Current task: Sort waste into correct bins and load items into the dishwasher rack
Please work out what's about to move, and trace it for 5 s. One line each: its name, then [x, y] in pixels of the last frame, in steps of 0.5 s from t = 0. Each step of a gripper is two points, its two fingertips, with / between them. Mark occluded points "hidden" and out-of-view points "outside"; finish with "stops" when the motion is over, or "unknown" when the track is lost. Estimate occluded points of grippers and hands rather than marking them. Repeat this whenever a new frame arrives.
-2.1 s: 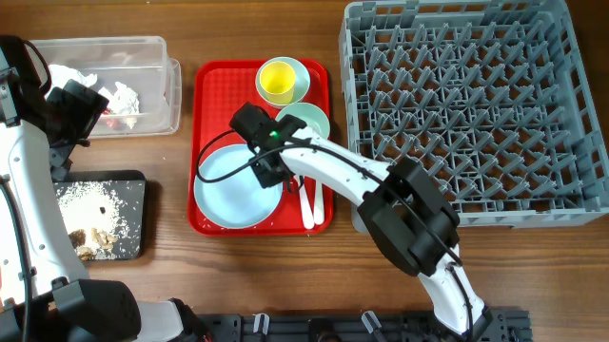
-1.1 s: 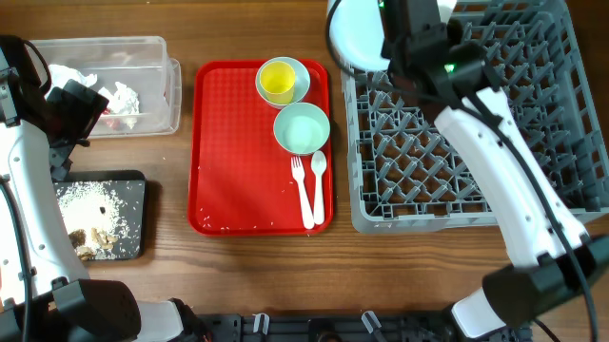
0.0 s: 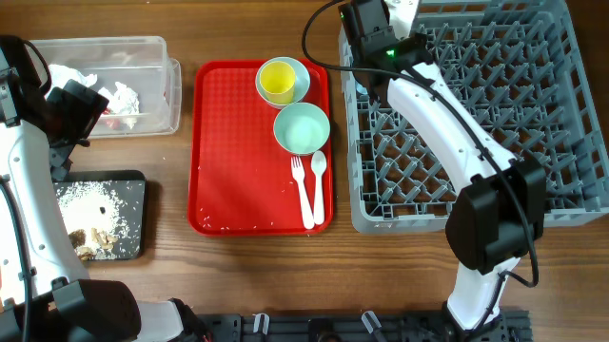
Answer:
green bowl: [302, 128] [302, 128] [302, 128] [302, 128] [374, 98] [446, 68] [452, 54] [420, 67] [424, 77] [435, 83] [436, 85]
robot's right gripper: [386, 41]/[416, 45] [323, 25]/[368, 16] [265, 128]/[292, 111] [272, 152]/[283, 145] [282, 145]/[282, 145] [360, 55]/[361, 54] [445, 53]/[445, 53] [419, 64]/[419, 64] [436, 53]/[436, 59] [453, 58]/[461, 64] [433, 86]/[433, 86]

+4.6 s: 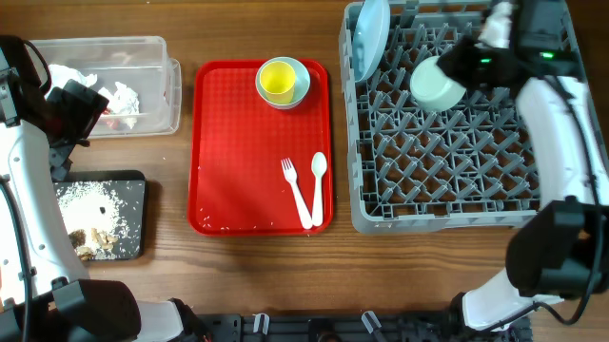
white plastic spoon: [318, 187] [318, 187] [318, 187] [318, 187] [318, 186] [316, 181] [324, 151] [337, 112] stops
robot's right gripper: [438, 63]/[442, 65] [444, 89]/[444, 89] [404, 74]/[422, 77] [295, 169]/[312, 166] [306, 188]/[325, 185] [317, 193]/[321, 192] [320, 142]/[324, 142] [385, 98]/[386, 98] [295, 148]/[313, 141] [288, 183]/[306, 174] [301, 190]/[304, 189]

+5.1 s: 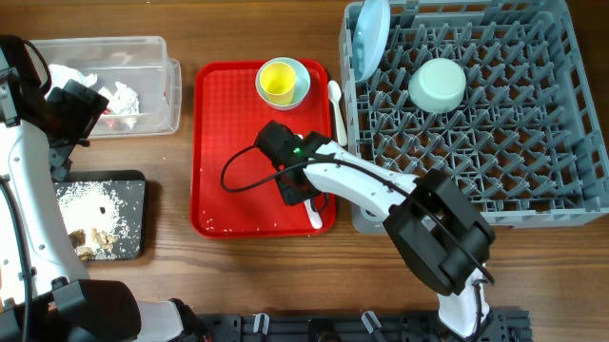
white plastic fork: [305, 194] [358, 99] [376, 123] [375, 143] [375, 150] [375, 150] [375, 150] hidden [375, 150] hidden [375, 150]
robot's right gripper: [303, 191]/[305, 190] [362, 90]/[365, 90] [373, 117]/[378, 117] [358, 113]/[378, 114] [263, 47]/[305, 34] [246, 86]/[267, 77] [255, 97]/[269, 90] [261, 66]/[261, 66] [271, 35]/[285, 30] [249, 86]/[265, 80] [259, 100]/[271, 94]

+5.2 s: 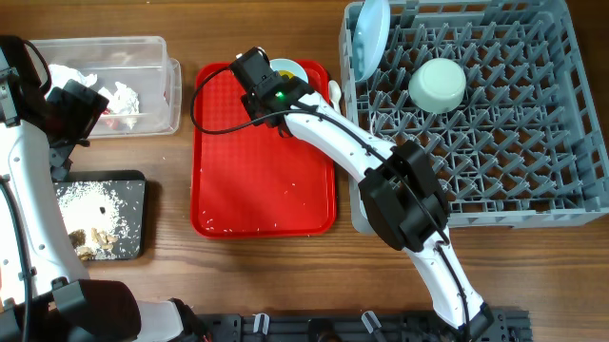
light blue plate: [371, 39] [371, 39] [371, 39] [371, 39] [371, 39] [371, 39] [371, 39] [371, 39] [371, 39] [369, 42] [363, 50]
white plastic fork: [375, 150] hidden [375, 150] [375, 150] [375, 150] [375, 150] [375, 150] [375, 150] [375, 150] [377, 153] [383, 163]
yellow cup: [281, 85] [336, 65] [430, 76] [418, 108] [413, 121] [414, 126] [421, 130] [428, 133] [433, 136] [436, 140] [443, 145]
robot's right gripper: [264, 98]/[269, 95] [307, 48]/[307, 48] [447, 47]/[447, 48] [420, 107]/[420, 107] [422, 112]/[422, 112] [422, 114]/[422, 114] [426, 117]/[427, 120] [468, 127]/[480, 137] [428, 97]/[428, 97] [436, 129]/[436, 129] [470, 117]/[470, 117]

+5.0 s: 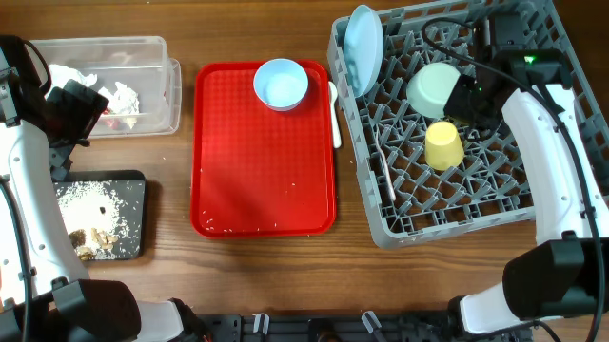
light blue plate: [363, 50] [363, 50] [363, 50] [363, 49] [367, 45] [396, 37] [397, 36] stops
green bowl: [435, 90] [435, 90] [435, 90] hidden [438, 87] [462, 85] stops
white plastic fork: [383, 163] [383, 163] [383, 163] [383, 163] [382, 159] [400, 152] [399, 148] stops
yellow cup: [443, 145] [444, 147] [447, 150] [447, 151] [445, 149] [464, 145] stops
light blue bowl: [281, 85] [281, 85] [281, 85] [281, 85] [281, 85] [281, 85] [281, 85] [281, 85] [281, 85] [283, 86] [293, 94]
grey dishwasher rack: [472, 114] [472, 114] [472, 114] [472, 114] [473, 114] [496, 113] stops
robot's right gripper: [467, 116]/[468, 116] [449, 130]/[449, 130] [472, 138]/[473, 138] [344, 110]/[369, 103] [351, 115]/[356, 115] [375, 101]/[379, 101] [374, 74]/[394, 77] [234, 73]/[264, 61] [243, 108]/[265, 89] [261, 112]/[273, 100] [270, 109]/[271, 109]

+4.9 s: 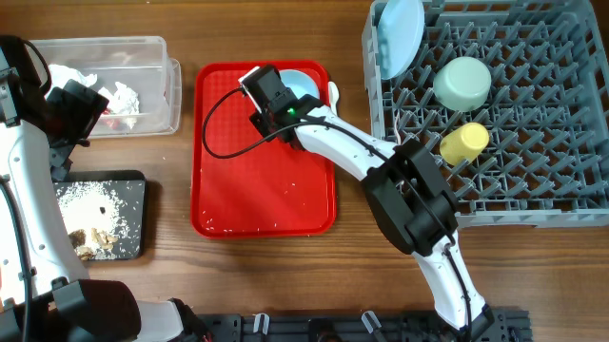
light blue bowl: [293, 94] hidden [483, 0] [437, 11] [444, 13] [451, 15] [459, 16] [458, 27] [456, 36] stops
robot's right gripper: [269, 112]/[272, 110] [317, 51]/[317, 51] outside outside outside [449, 1]/[448, 1] outside outside [461, 9]/[461, 10] [487, 31]/[487, 31] outside

